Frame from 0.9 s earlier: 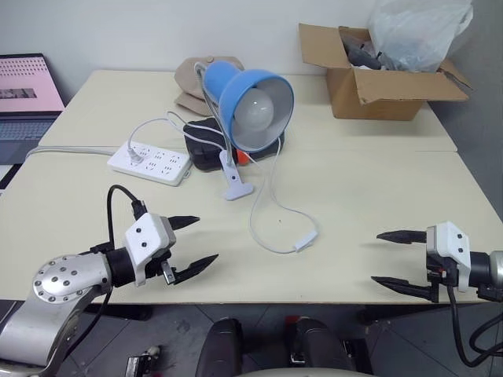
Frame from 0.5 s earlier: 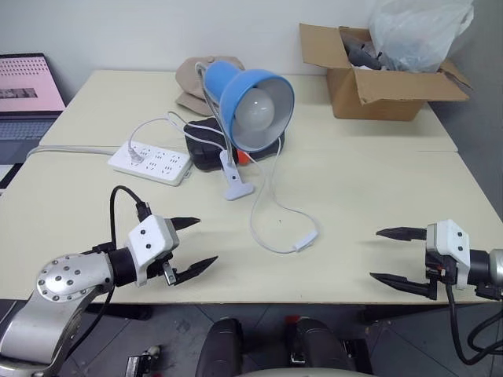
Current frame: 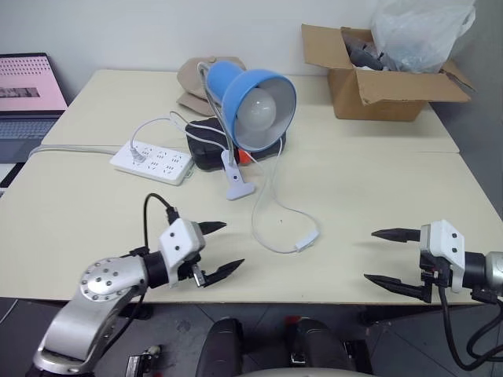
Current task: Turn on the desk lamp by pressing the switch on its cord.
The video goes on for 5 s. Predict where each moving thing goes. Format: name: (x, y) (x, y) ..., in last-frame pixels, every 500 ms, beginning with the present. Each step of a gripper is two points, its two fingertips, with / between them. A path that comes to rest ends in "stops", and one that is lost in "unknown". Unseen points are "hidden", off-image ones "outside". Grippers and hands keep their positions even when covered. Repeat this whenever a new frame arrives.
white inline cord switch: (307, 240) (308, 240) (309, 240) (309, 236) (301, 231) (277, 221) (277, 223) (277, 222) (276, 222) (277, 219) (279, 200)
left gripper: (227, 224)/(245, 259) (280, 226)/(294, 261) (294, 226)/(307, 256) (298, 236)/(305, 246) (292, 233)/(297, 239) (270, 221)/(273, 230) (269, 222)/(273, 233) (269, 221)/(272, 232) (268, 221)/(271, 231) (269, 219)/(273, 229) (270, 200)/(275, 208)
right gripper: (371, 234)/(363, 275) (376, 240)/(365, 282) (374, 240)/(362, 282) (373, 235)/(360, 276) (358, 223)/(346, 264) (301, 202)/(295, 243) (278, 205)/(275, 240) (279, 210)/(277, 233) (279, 215)/(278, 228) (275, 203)/(274, 226) (323, 200)/(315, 237)

